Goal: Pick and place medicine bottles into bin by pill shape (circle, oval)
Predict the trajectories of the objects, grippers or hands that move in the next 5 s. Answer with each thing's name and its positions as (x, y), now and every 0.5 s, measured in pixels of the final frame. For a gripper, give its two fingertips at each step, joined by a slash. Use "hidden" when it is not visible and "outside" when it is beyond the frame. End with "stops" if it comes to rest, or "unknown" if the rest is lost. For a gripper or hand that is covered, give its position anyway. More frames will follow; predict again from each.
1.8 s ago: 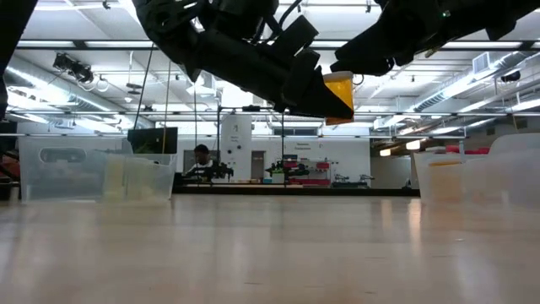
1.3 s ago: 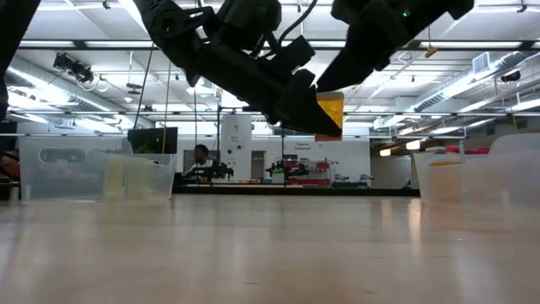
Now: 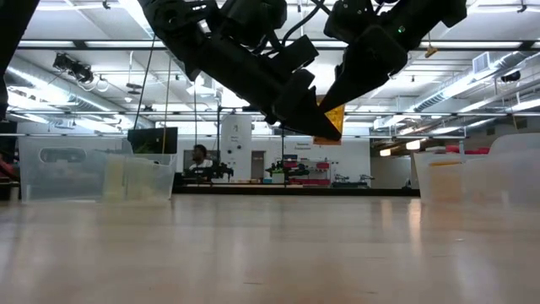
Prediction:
amber medicine bottle: (329, 121) (346, 110) (399, 97) (430, 126) (460, 155) (485, 179) stops
robot's left gripper: (329, 136)/(338, 137) (325, 141)/(336, 142) (321, 146)/(331, 149) (321, 148)/(330, 149) (321, 148)/(329, 150) (321, 148)/(328, 150) (319, 135)/(324, 136) (316, 127)/(319, 127) (295, 125)/(296, 124) (284, 111)/(283, 106) (248, 70)/(243, 61)
robot's right gripper: (321, 110)/(319, 112) (338, 101)/(336, 104) (391, 88)/(383, 96) (439, 88)/(430, 95) (464, 134)/(460, 140) (474, 167)/(474, 173) (474, 159)/(473, 165) (474, 156)/(473, 164) (453, 110)/(444, 123) (438, 31)/(417, 53) (429, 38)/(411, 56)

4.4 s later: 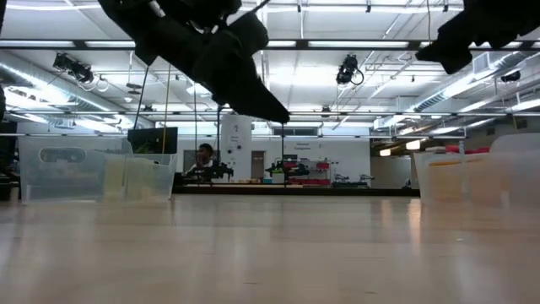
robot's left gripper: (288, 122)/(287, 117) (255, 78)/(250, 70) (228, 54)/(223, 43) (217, 60)/(212, 50) (196, 73)/(191, 64) (170, 60)/(164, 50) (164, 81)/(158, 72) (153, 81)/(147, 72) (143, 89)/(136, 79) (143, 84)/(136, 76) (144, 78)/(138, 67)
robot's right gripper: (438, 39)/(417, 62) (433, 39)/(414, 57) (419, 39)/(404, 54) (424, 46)/(409, 61) (426, 66)/(410, 81) (434, 56)/(417, 70) (433, 73)/(417, 87) (439, 66)/(422, 81) (437, 87)/(421, 101) (427, 105)/(417, 119) (427, 108)/(417, 121)

